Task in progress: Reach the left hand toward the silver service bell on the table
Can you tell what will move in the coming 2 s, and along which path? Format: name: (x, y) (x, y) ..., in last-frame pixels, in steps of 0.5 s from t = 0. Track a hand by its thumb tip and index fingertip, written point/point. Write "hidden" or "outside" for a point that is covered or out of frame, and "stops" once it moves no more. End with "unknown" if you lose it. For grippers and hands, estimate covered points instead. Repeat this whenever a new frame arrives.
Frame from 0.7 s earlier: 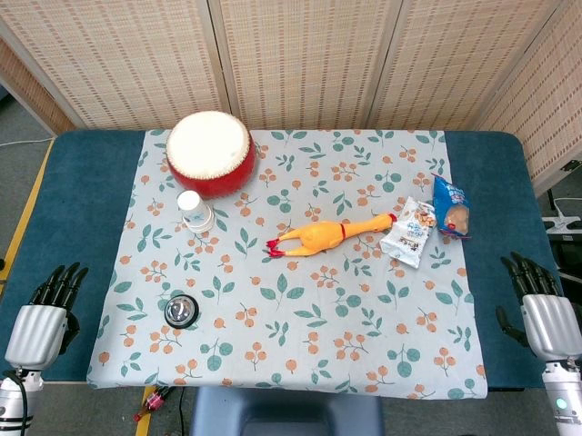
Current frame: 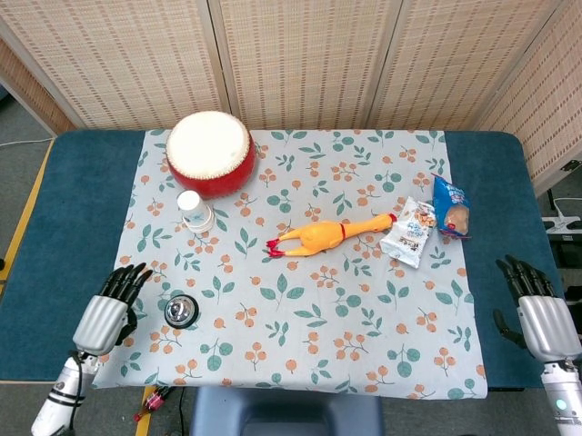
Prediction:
left robot hand: (132, 310)/(152, 271) (180, 323)/(201, 288) (183, 325)/(203, 292) (182, 325)/(202, 292) (124, 316)/(145, 279)

